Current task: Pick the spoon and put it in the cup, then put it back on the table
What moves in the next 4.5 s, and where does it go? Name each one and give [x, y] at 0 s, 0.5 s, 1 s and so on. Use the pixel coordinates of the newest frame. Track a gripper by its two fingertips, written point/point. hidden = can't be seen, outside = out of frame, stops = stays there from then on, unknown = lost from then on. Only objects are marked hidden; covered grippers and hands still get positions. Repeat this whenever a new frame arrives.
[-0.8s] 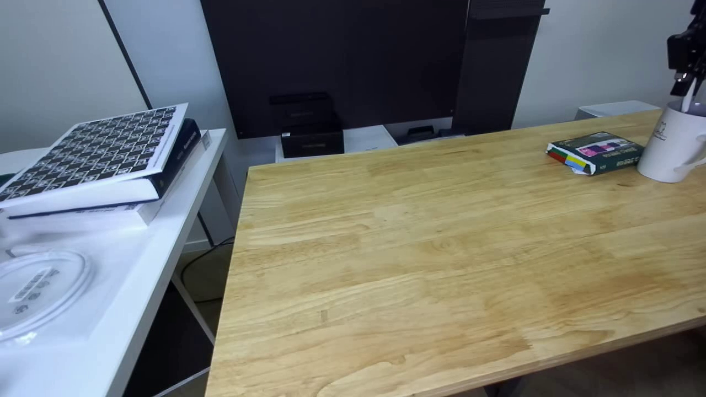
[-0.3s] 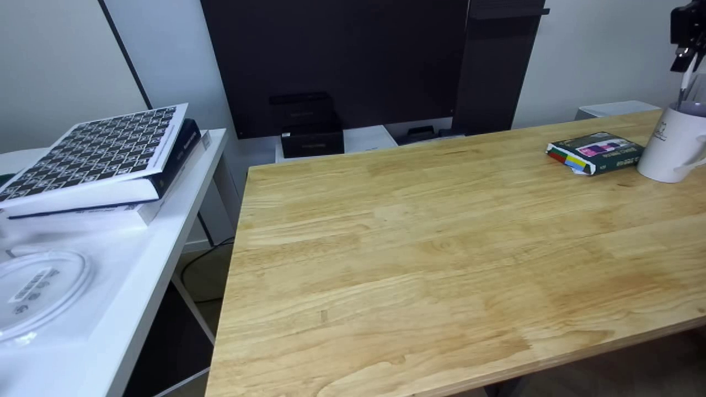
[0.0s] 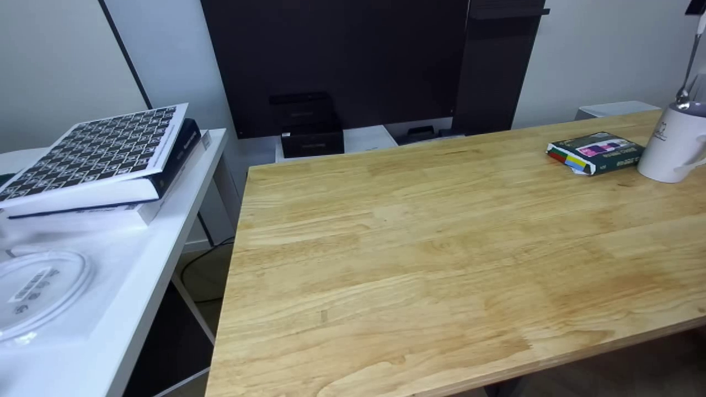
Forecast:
long white-handled spoon: [694, 57] [686, 3] [613, 35] [576, 113] [564, 147] [574, 157] [584, 167] [585, 175] [580, 181] [580, 181]
gripper: [701, 14]/[694, 13] outside outside [578, 86]/[575, 84] [566, 117]/[562, 116] [555, 120]/[551, 119] [552, 141]/[548, 141] [550, 151]/[543, 153] [560, 134]/[538, 140] [601, 73]/[568, 78]

